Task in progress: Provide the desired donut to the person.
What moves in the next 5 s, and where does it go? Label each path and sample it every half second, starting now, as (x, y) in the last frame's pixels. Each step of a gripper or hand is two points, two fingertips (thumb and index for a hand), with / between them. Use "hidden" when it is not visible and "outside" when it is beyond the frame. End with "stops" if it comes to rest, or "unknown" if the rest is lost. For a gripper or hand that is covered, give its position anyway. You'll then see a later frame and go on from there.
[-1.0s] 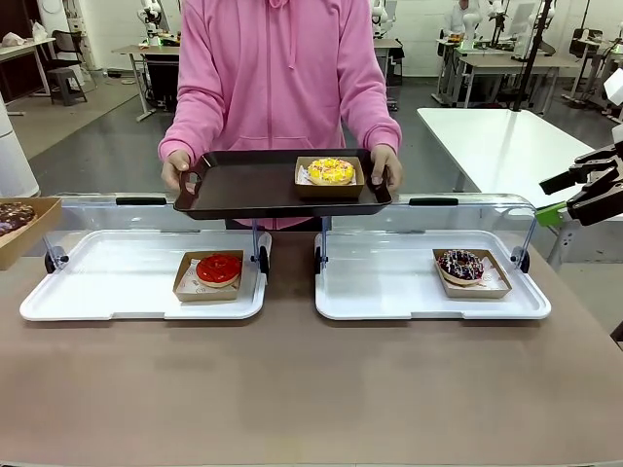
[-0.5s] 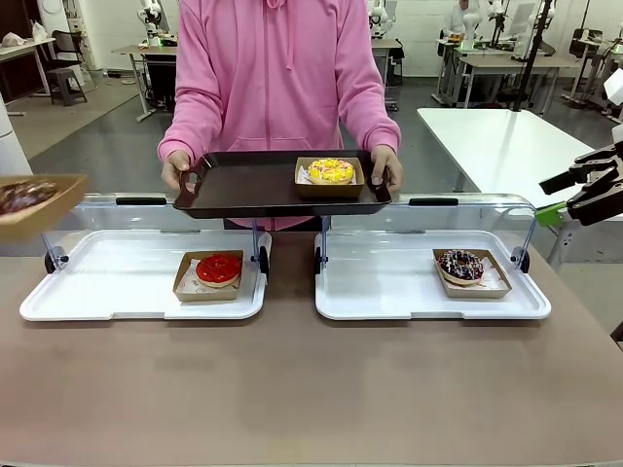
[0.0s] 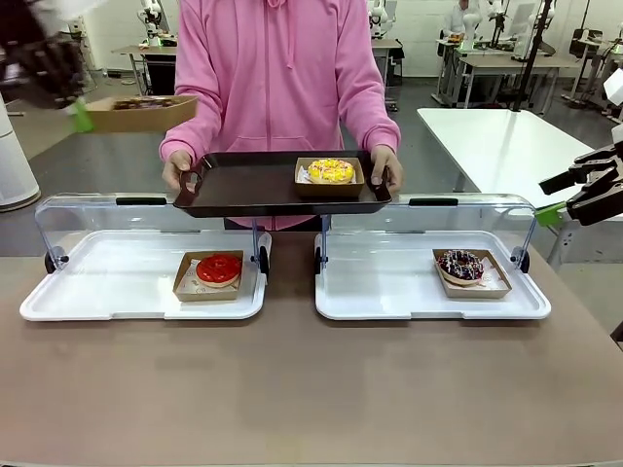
chocolate donut in a cardboard box: (140, 113) (213, 129) (242, 151) (251, 163) (247, 176) (244, 175) (323, 168) (401, 161) (479, 154) hidden hidden
yellow donut in a cardboard box: (329, 176) (329, 176) (329, 176) (329, 176) (329, 176) (327, 174) (373, 161) (418, 147) (463, 133) hidden hidden
dark serving tray: (283, 184) (283, 184) (283, 184) (283, 184) (283, 184) (281, 182) (345, 171) (409, 160) (473, 149) (487, 159) (500, 169)
hand on the left: (186, 168)/(192, 187) (187, 168)/(193, 187) (187, 168)/(193, 187) (187, 168)/(193, 187) (187, 169)/(192, 187) (184, 166)/(190, 186) (274, 151)/(280, 166) (365, 136)/(371, 147) (456, 121)/(461, 127) outside outside
hand on the right: (376, 182)/(390, 189) (376, 182)/(390, 189) (376, 182)/(390, 189) (376, 182)/(390, 189) (375, 182)/(390, 189) (372, 179)/(386, 185) (409, 176)/(413, 183) (445, 173)/(441, 181) (482, 169)/(468, 179) (508, 179)/(497, 189) (534, 190)/(526, 200)
robot's left gripper: (87, 129)/(87, 129) (182, 138)/(183, 137) (209, 165)/(209, 165) (213, 179)/(219, 166) (211, 181)/(217, 169) (204, 183)/(217, 162) (204, 181)/(219, 160) (204, 182)/(219, 160) (204, 182)/(219, 160) (204, 182)/(219, 160) (196, 191)/(209, 169)

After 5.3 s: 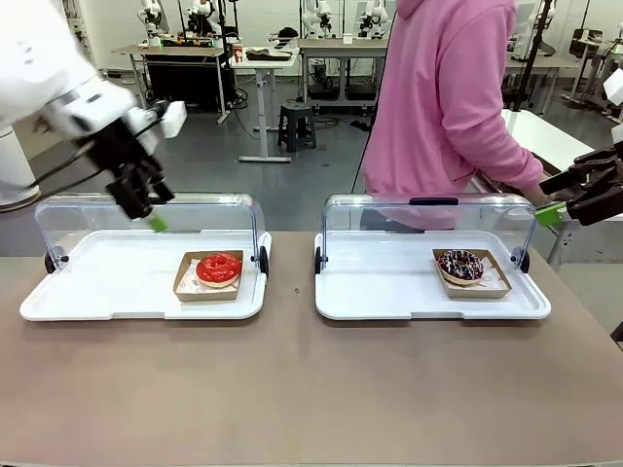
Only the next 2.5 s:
hand on the right: (550, 196)/(543, 206) (535, 189)/(527, 197) (380, 224)/(368, 233) (358, 224)/(348, 233) (372, 226)/(362, 235) (406, 232)/(397, 241)
robot's left gripper: (168, 223)/(176, 196) (116, 247)/(113, 212) (57, 213)/(49, 180) (34, 206)/(25, 172) (38, 205)/(30, 170) (36, 203)/(28, 168)

